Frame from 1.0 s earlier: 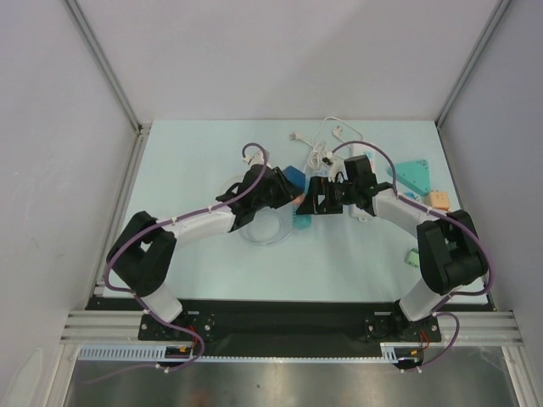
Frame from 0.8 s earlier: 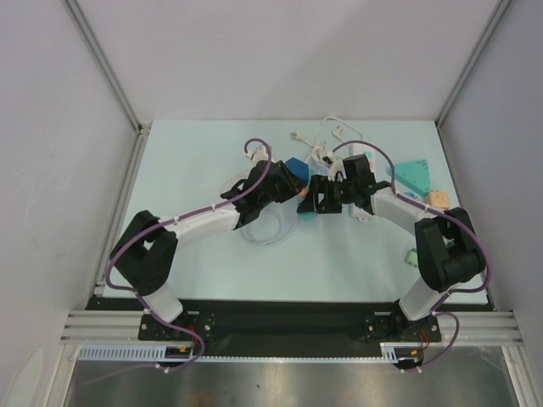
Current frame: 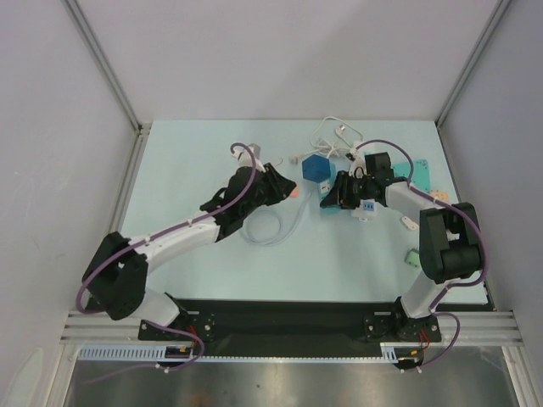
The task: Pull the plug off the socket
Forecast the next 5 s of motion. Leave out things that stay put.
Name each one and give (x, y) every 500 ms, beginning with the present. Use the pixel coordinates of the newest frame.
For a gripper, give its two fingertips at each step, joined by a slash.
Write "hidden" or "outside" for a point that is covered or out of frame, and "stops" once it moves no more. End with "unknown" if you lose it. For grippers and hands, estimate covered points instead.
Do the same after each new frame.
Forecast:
teal power strip: (327, 189) (325, 191) (323, 192) (323, 192) (321, 194) (316, 198) (316, 199) (312, 202) (309, 204) (309, 202) (317, 191)
blue cube plug adapter: (316, 169) (313, 170) (311, 171) (311, 172) (307, 175) (302, 179) (302, 180) (297, 186) (295, 191) (295, 189) (283, 187)
pink charger plug: (292, 192) hidden hidden hidden (184, 191) (190, 190) (193, 194) (193, 193) (193, 192) (194, 193) hidden
robot's left gripper: (287, 185)/(293, 183) (205, 178)/(211, 174) (160, 183)/(166, 177) (169, 190)/(174, 185) (171, 195)/(187, 177) (185, 182)/(202, 169) (181, 195)/(195, 179) (234, 194)/(250, 188) (280, 193)/(299, 184) (289, 192)/(305, 184) (276, 190)/(289, 184)
robot's right gripper: (321, 205)/(327, 206) (319, 208)/(322, 208) (318, 208)/(322, 209) (319, 209)/(322, 210) (319, 212)/(322, 212) (315, 215)/(318, 215) (315, 216)/(318, 215) (311, 222)/(314, 220) (311, 223)/(315, 221) (312, 221)/(316, 219) (320, 206)/(326, 205)

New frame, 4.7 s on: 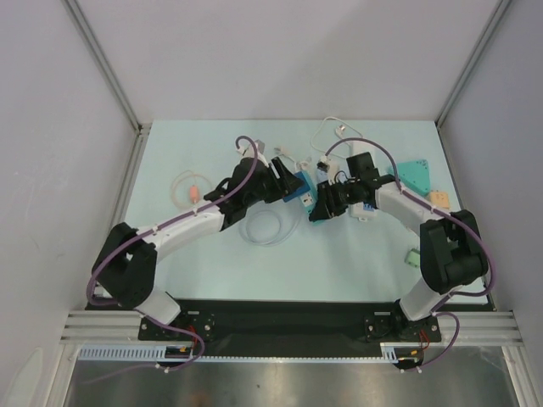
teal power strip: (309, 199) (324, 184) (324, 184) (324, 184) (323, 185) (305, 179) (287, 172) (290, 175) stops
blue cube plug adapter: (295, 187) (272, 187) (208, 198) (186, 212) (180, 217) (190, 229) stops
robot's left gripper: (287, 189)/(302, 183) (268, 189)/(281, 184) (197, 202)/(210, 190) (177, 219)/(190, 205) (166, 223)/(184, 202) (177, 204)/(198, 191) (183, 200)/(205, 192) (184, 201)/(206, 194) (182, 199)/(205, 193) (180, 195)/(210, 198) (162, 197)/(195, 200)
robot's right gripper: (311, 217)/(316, 215) (326, 204)/(332, 203) (324, 205)/(329, 204) (324, 205)/(328, 204) (324, 206)/(328, 205) (305, 199)/(309, 198) (290, 188)/(295, 187) (294, 180)/(309, 173) (342, 168)/(364, 153) (390, 190)/(422, 187) (416, 189)/(448, 200)

